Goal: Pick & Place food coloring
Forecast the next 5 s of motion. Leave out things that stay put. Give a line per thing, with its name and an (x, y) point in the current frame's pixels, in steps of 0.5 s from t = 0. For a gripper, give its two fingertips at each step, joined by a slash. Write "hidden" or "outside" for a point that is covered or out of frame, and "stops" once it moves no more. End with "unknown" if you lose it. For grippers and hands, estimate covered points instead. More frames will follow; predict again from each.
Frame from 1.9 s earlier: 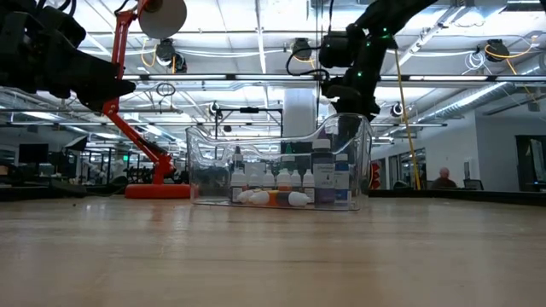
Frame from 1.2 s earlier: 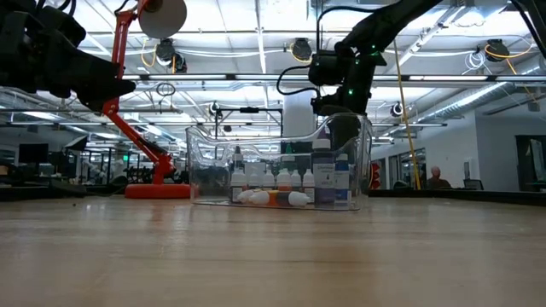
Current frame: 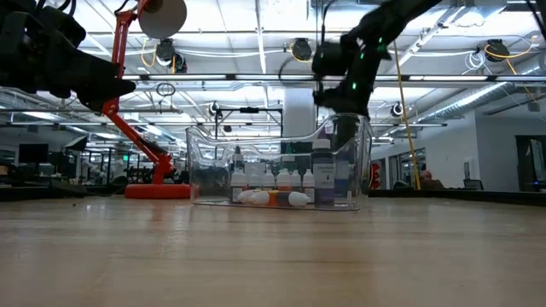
blue food coloring bottle: (342, 166) (342, 84) (339, 119) (338, 149) (341, 164) (344, 164) stops
green food coloring bottle: (288, 172) (288, 172) (288, 172) (288, 172) (288, 172) (288, 172) (288, 172) (288, 172) (288, 172) (289, 172) (287, 152)
robot's right gripper: (337, 148)/(339, 148) (338, 66)/(339, 69) (337, 93)/(336, 96) (332, 139)/(331, 140) (337, 149)/(336, 150) (316, 92)/(318, 99) (285, 92)/(293, 96) (288, 140)/(294, 141) (288, 153)/(294, 154) stops

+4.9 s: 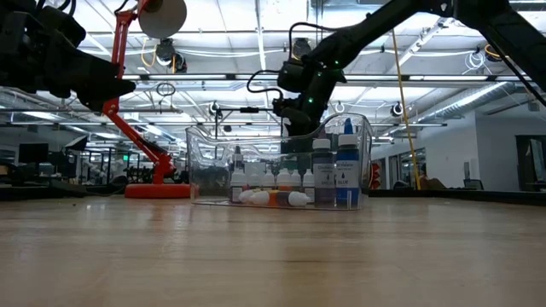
green food coloring bottle: (289, 171) (277, 73) (301, 78) (331, 132) (338, 158) (340, 162) stops
robot's right gripper: (289, 155)/(292, 155) (283, 76)/(284, 79) (309, 51)/(305, 55) (320, 96)/(317, 98) (335, 141)/(331, 142) (304, 78)/(305, 83) (260, 65)/(267, 70) (242, 144)/(249, 145) (235, 150)/(242, 151) stops

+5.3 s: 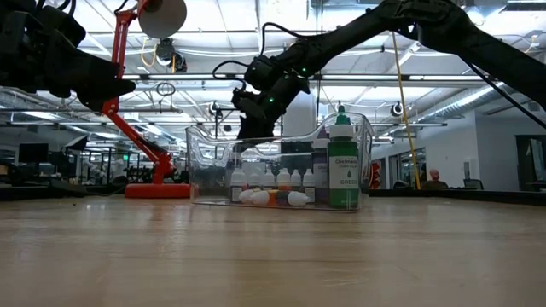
black food coloring bottle: (234, 172) (231, 172) (228, 172) (226, 170) (223, 163) (233, 149) (263, 125) (292, 100) (301, 118) (310, 141) (312, 156)
robot's right gripper: (236, 149)/(238, 150) (231, 156)/(237, 159) (226, 159)/(233, 163) (220, 159)/(225, 163) (219, 157)/(222, 159) (215, 117)/(216, 120) (247, 25)/(247, 31) (287, 67)/(285, 74) (294, 99)/(291, 104) (300, 120)/(297, 123) (305, 144)/(301, 146)

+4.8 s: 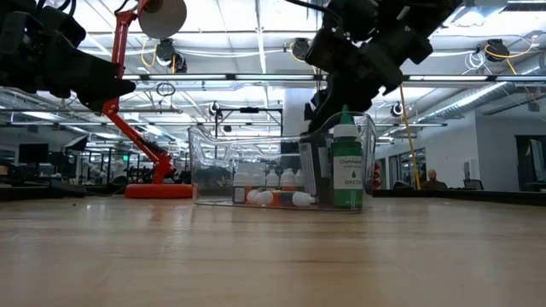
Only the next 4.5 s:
robot's right gripper: (306, 133)/(303, 135) (301, 144)/(297, 146) (305, 99)/(300, 116) (407, 4)/(393, 29) (420, 55)/(416, 71) (412, 85)/(409, 96) (412, 93)/(410, 107) stops

